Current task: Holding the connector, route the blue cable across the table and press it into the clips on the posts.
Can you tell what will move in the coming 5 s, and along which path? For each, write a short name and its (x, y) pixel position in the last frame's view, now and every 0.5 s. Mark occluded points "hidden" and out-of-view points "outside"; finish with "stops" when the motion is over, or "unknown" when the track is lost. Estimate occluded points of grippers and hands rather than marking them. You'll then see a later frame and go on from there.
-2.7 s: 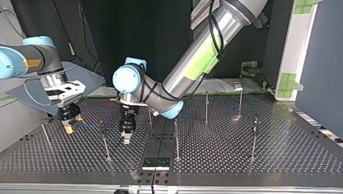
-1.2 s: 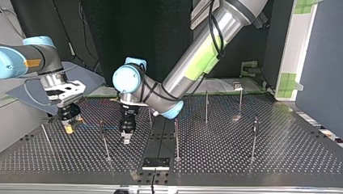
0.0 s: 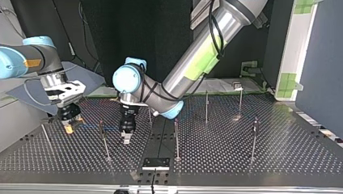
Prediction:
robot's left gripper: (125, 139) (126, 137) (127, 135) (127, 135) (122, 133) (110, 126) (122, 122) (103, 99) (114, 87) (130, 81) (135, 66)

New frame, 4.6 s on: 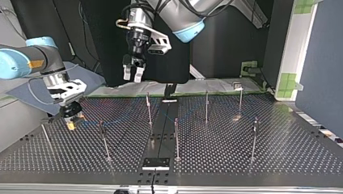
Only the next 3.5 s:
robot's left gripper: (132, 80) (137, 62) (154, 47) (169, 35) (173, 32) stops

